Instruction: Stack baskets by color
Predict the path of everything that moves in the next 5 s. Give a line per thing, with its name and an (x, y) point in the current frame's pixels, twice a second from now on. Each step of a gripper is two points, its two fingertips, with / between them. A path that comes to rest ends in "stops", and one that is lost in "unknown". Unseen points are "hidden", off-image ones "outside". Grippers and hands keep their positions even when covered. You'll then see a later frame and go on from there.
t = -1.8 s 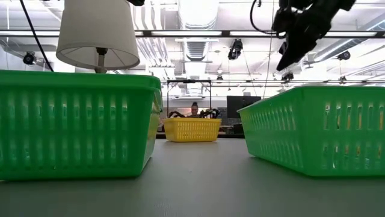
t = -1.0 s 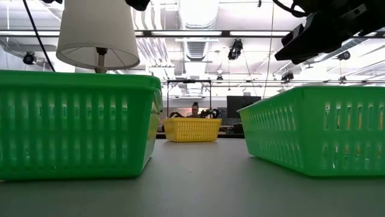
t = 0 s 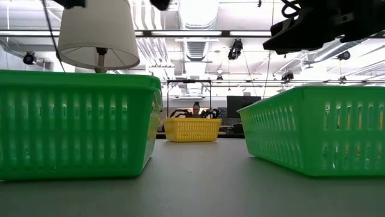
green plastic basket: (322, 130) (322, 130) (322, 130) (321, 130) (321, 130) (318, 120) (312, 96) (273, 42) (179, 8) (106, 25) (84, 50)
left gripper: outside outside outside outside outside (376, 76)/(358, 83) (355, 47)/(345, 48) (313, 7)/(310, 6) outside outside outside
right gripper: (265, 48)/(263, 45) (269, 35)/(268, 31) (273, 22)/(273, 18) (276, 20)/(277, 16) (280, 26)/(281, 21) (281, 30)/(282, 26) (280, 32)/(281, 29) (279, 35)/(279, 31) (279, 36)/(279, 33) (279, 39)/(279, 35) (279, 41)/(279, 37)

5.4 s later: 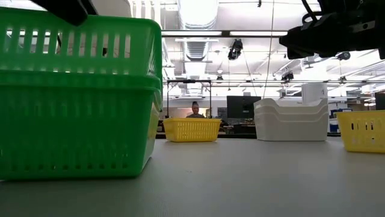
green plastic basket: (67, 69) (67, 92) (66, 108) stops
yellow plastic basket: (373, 131) (373, 131) (373, 131) (373, 131) (373, 131) (373, 131) (373, 131) (373, 131) (368, 127) (308, 91) (235, 86)
left gripper: (80, 25)/(97, 20) (110, 36)/(118, 30) outside (200, 53)/(205, 48) (190, 36)/(194, 32) outside outside outside (181, 1)/(179, 1) outside outside
right gripper: (279, 42)/(279, 39) (280, 43)/(280, 39) (280, 45)/(280, 42) (284, 59)/(283, 56) (302, 75)/(299, 73) outside outside outside outside (310, 67)/(313, 65) (244, 75)/(246, 73)

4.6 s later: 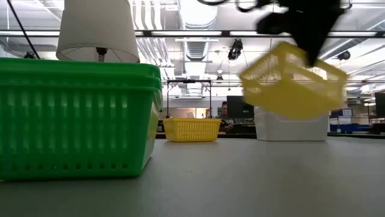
yellow plastic basket: (294, 83) (220, 87) (207, 99) (197, 109) (194, 119) (193, 127) stops
left gripper: outside outside outside outside outside outside outside (108, 24)/(109, 20) (98, 25)/(99, 22) (90, 28)/(90, 25) (87, 37)/(87, 34)
right gripper: (310, 67)/(313, 65) (227, 77)/(229, 75) (212, 92)/(214, 90) (201, 105)/(202, 103) (198, 112)/(198, 111) (202, 111)/(201, 109) (203, 106)/(201, 104) (204, 79)/(205, 77) (240, 65)/(239, 63) (274, 55)/(273, 53) (298, 61)/(297, 58)

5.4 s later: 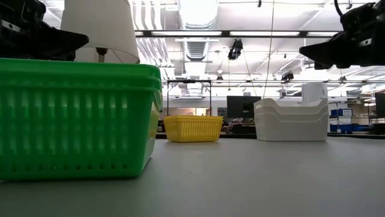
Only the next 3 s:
right gripper: (300, 52)/(299, 49) (300, 52)/(299, 49) (309, 51)/(309, 47) stops

